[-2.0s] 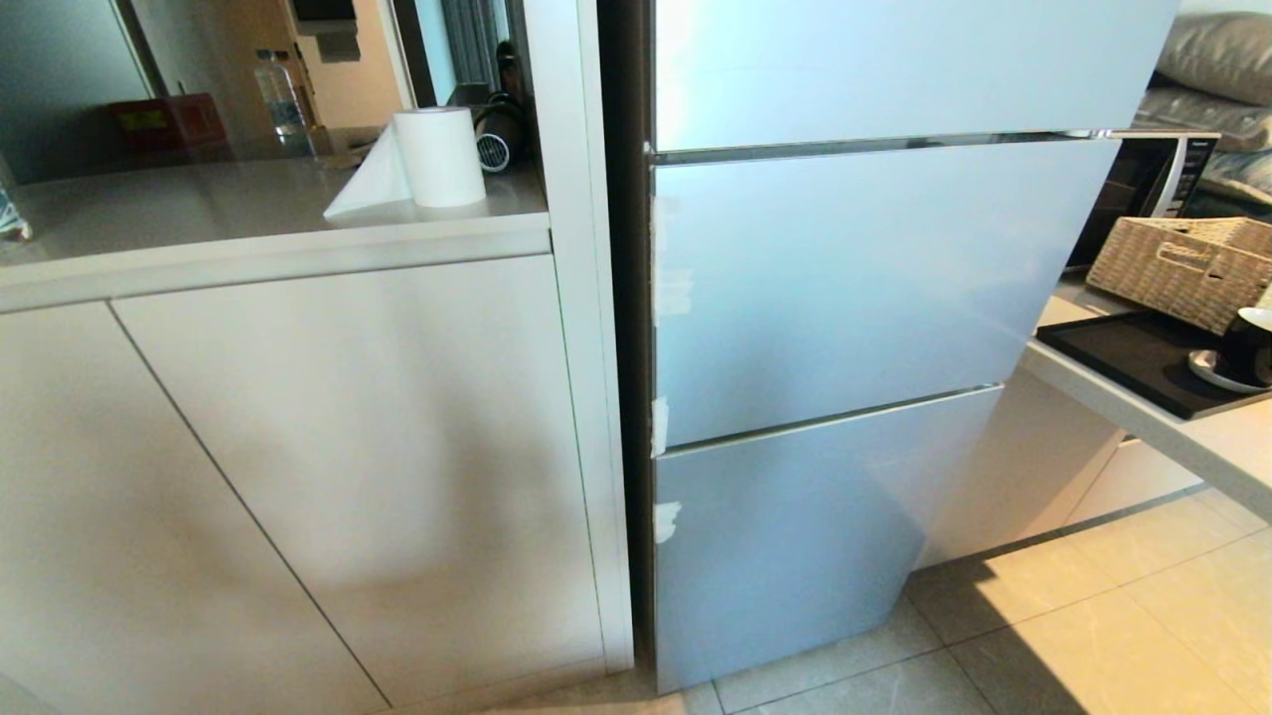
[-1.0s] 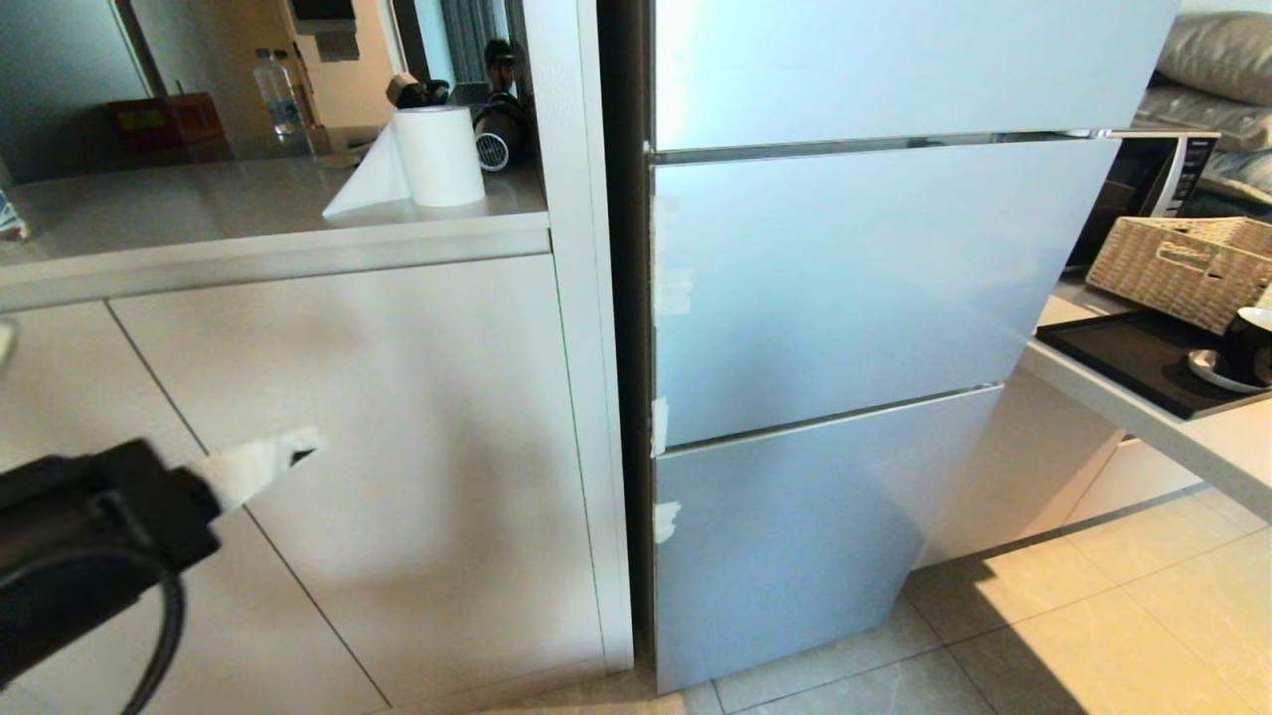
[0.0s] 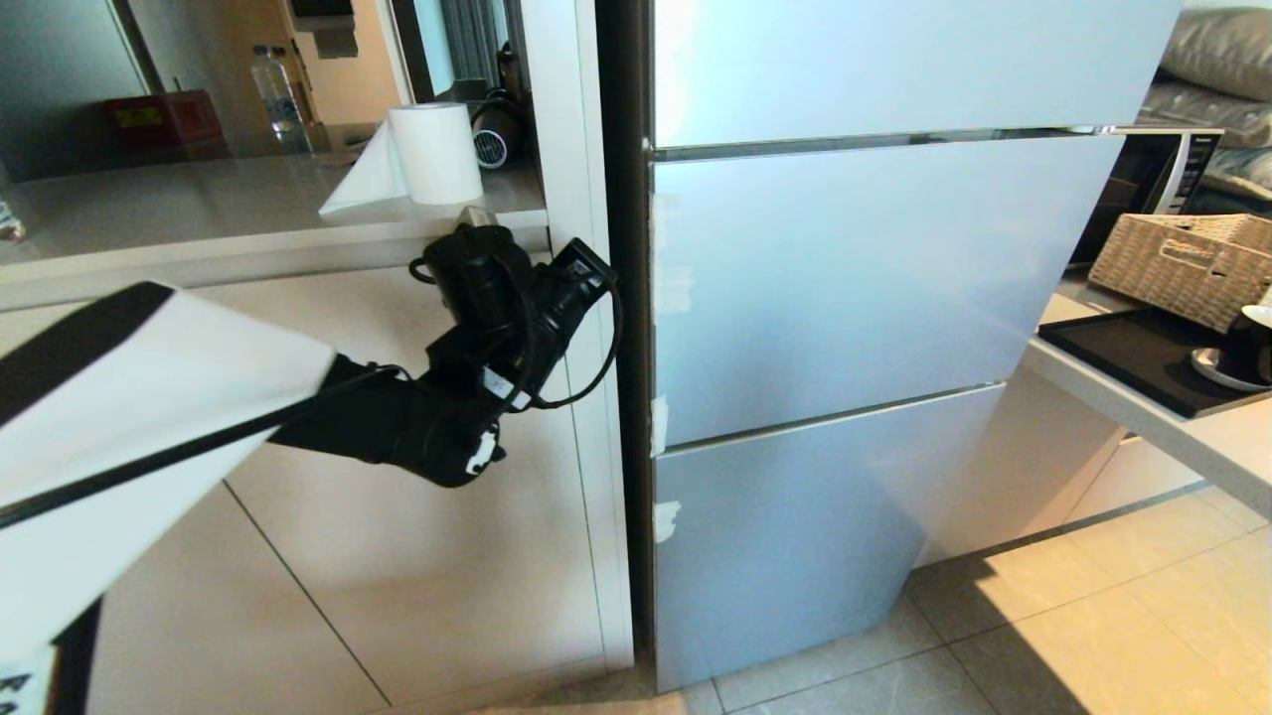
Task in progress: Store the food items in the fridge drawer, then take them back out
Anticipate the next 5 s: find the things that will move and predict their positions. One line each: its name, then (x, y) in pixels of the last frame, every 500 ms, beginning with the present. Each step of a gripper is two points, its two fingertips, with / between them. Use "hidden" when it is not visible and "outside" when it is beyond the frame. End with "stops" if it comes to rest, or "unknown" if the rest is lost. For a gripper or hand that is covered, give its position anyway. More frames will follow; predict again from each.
silver-blue fridge door: (863, 290) (863, 290) (863, 290) (863, 290) (867, 292) (910, 309) (1018, 350) (1126, 391) (1156, 372) (1181, 349) (1189, 365)
robot's left gripper: (580, 242)/(582, 240) (600, 250)/(602, 248) (622, 252)/(624, 250) (652, 259)/(654, 257) (674, 283)/(676, 281) (679, 290)/(680, 288) (736, 329)/(738, 327) (798, 406)/(802, 405) (789, 379)/(794, 378) (608, 305)/(613, 305) (347, 322)/(352, 322)

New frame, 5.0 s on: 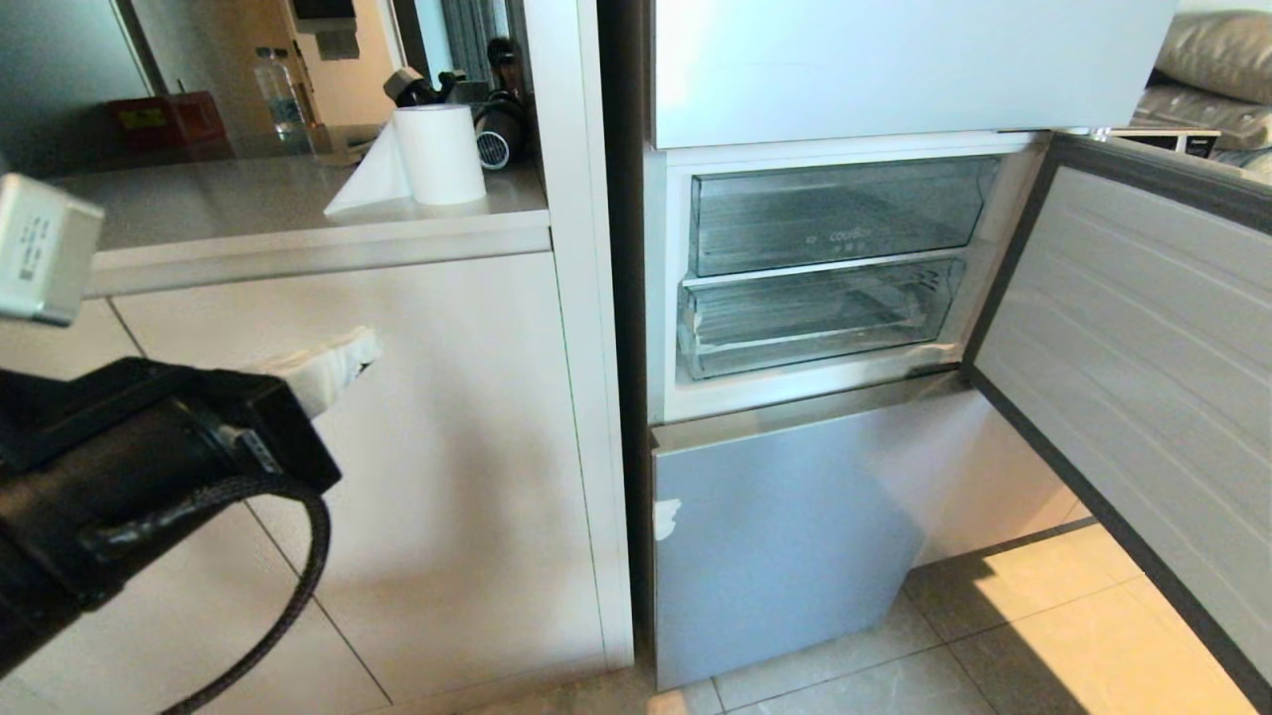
silver-blue fridge door: (1189, 365) (1189, 385) (1189, 381) (1189, 377) (1189, 377) (1189, 377) (1189, 377) (1189, 377) (1189, 377) (1202, 383) (1238, 408)
clear plastic fridge drawer: (819, 318) (819, 318) (819, 318) (819, 318) (819, 318) (819, 318) (819, 318) (819, 318) (819, 318) (830, 320) (970, 340)
robot's left gripper: (347, 322)/(352, 322) (160, 354)/(166, 354) outside outside outside outside outside stops

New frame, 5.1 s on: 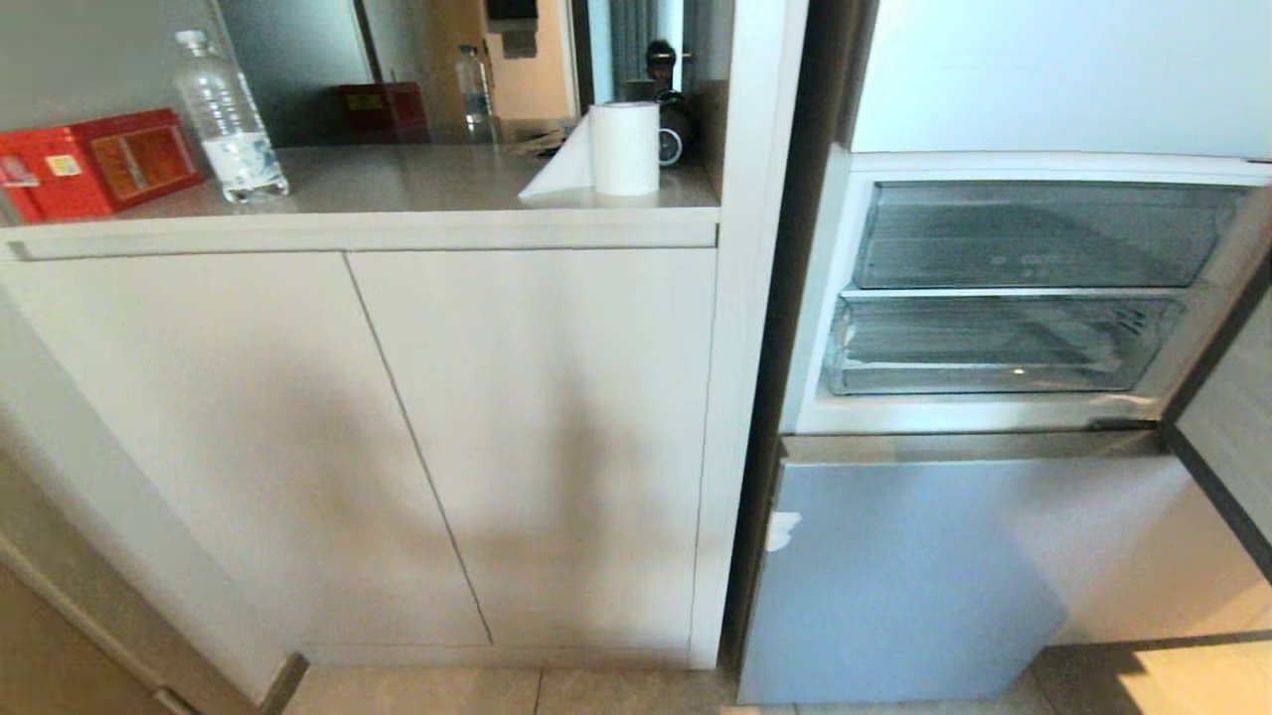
silver-blue fridge door: (1244, 413) (1260, 449) stops
clear plastic fridge drawer: (998, 344) (1059, 357) (1059, 357) (1059, 357) (1059, 357) (1059, 357) (1059, 357) (1059, 357) (1059, 357) (1062, 360) (1077, 372)
robot's right gripper: outside outside outside (1033, 459)/(1085, 462) (914, 331)/(981, 341) (865, 317)/(939, 327) (858, 311)/(934, 320) (853, 304)/(919, 312) (853, 303)/(860, 304) (861, 314)/(863, 314) (891, 341)/(894, 341)

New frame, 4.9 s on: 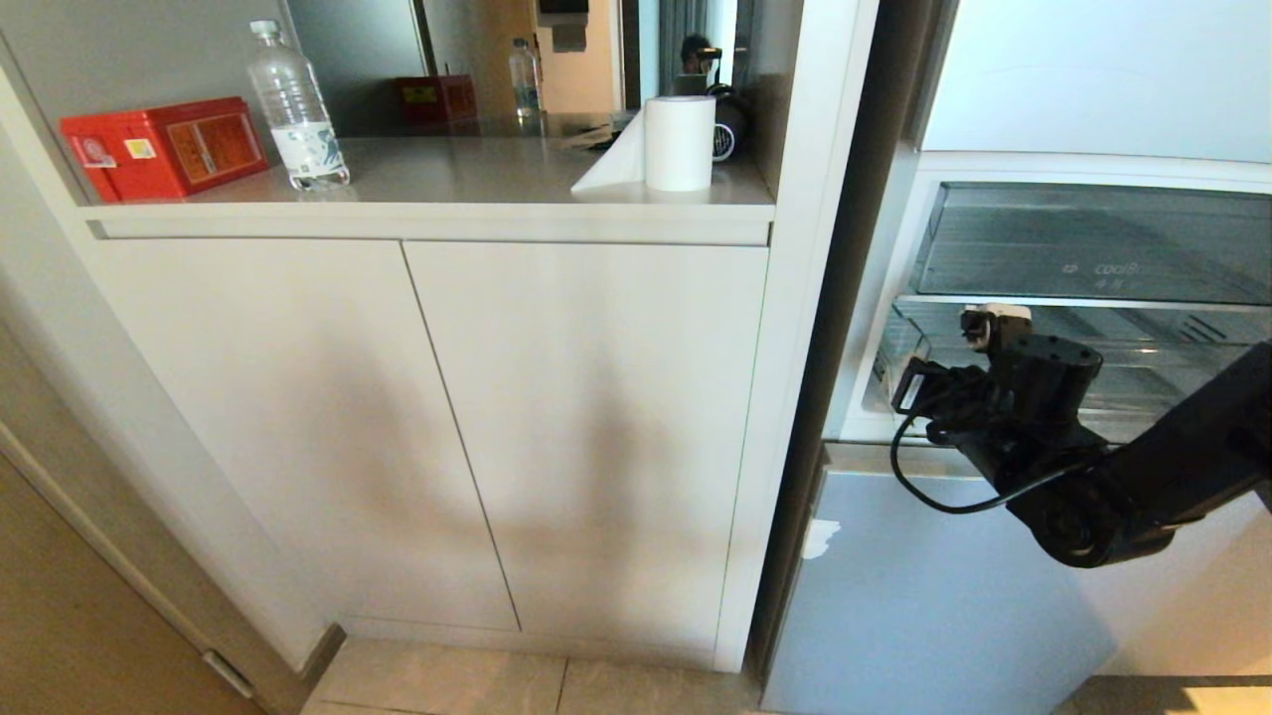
clear plastic fridge drawer: (1073, 369) (1086, 381) (1096, 392) (1105, 404) (1113, 414) (1115, 417) (1115, 417) (1115, 417) (1119, 423) stops
robot's right gripper: (883, 335)/(886, 336) (902, 360)/(905, 360) (906, 369)/(909, 369) (907, 394)/(910, 395) (932, 444)/(953, 445) (965, 432)/(1041, 439) (1018, 309)/(1103, 319) (1028, 319)/(1030, 319) (1020, 377)/(1023, 377) (1059, 406)/(1062, 406) (1076, 387)/(1078, 387)

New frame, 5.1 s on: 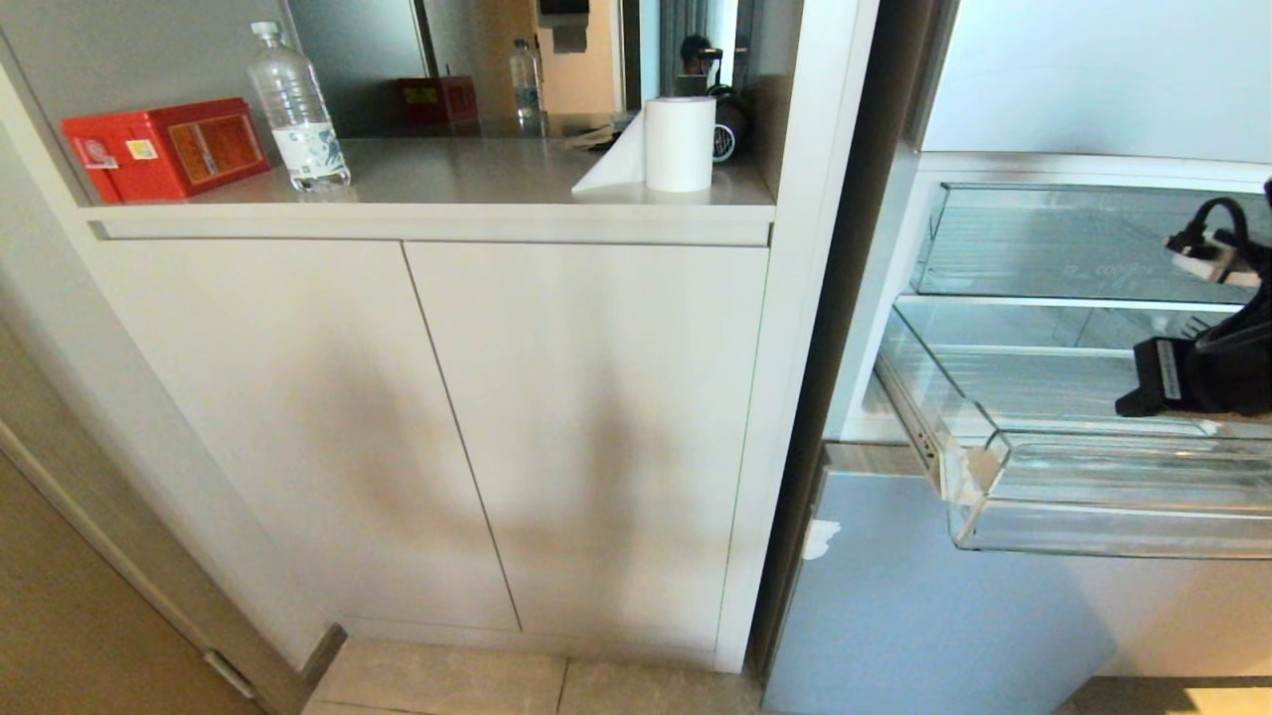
silver-blue fridge door: (1260, 449) (1260, 449) (1260, 449) (1260, 449) (1260, 449) (1232, 418) (1173, 351) (1038, 310) (925, 290) (898, 286) (898, 286)
clear plastic fridge drawer: (1123, 429) (1123, 429) (1123, 429) (1123, 429) (1123, 429) (1041, 413) (866, 379) (681, 369) (566, 375) (541, 377) (541, 377)
robot's right gripper: (1083, 374)/(1086, 374) (1262, 374)/(1265, 374) outside outside outside outside outside outside outside outside outside

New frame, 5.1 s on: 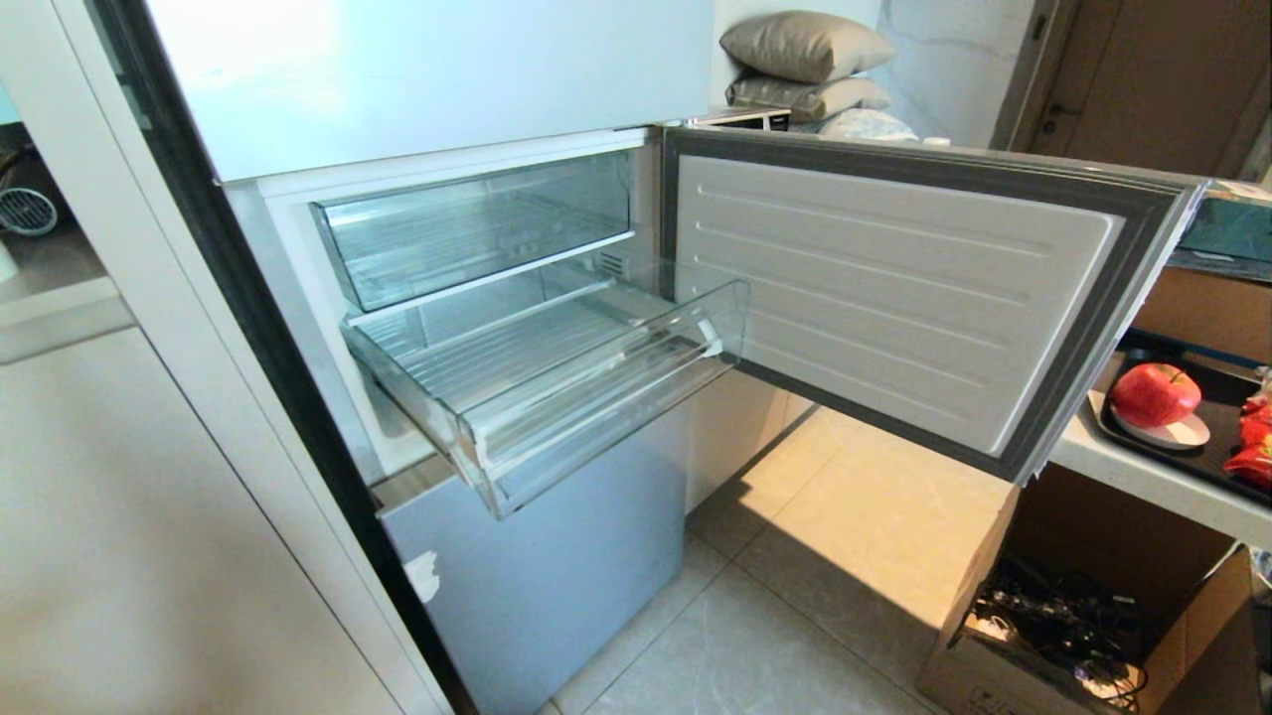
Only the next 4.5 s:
robot's right gripper: outside outside outside outside outside outside outside outside outside (1262, 546)/outside

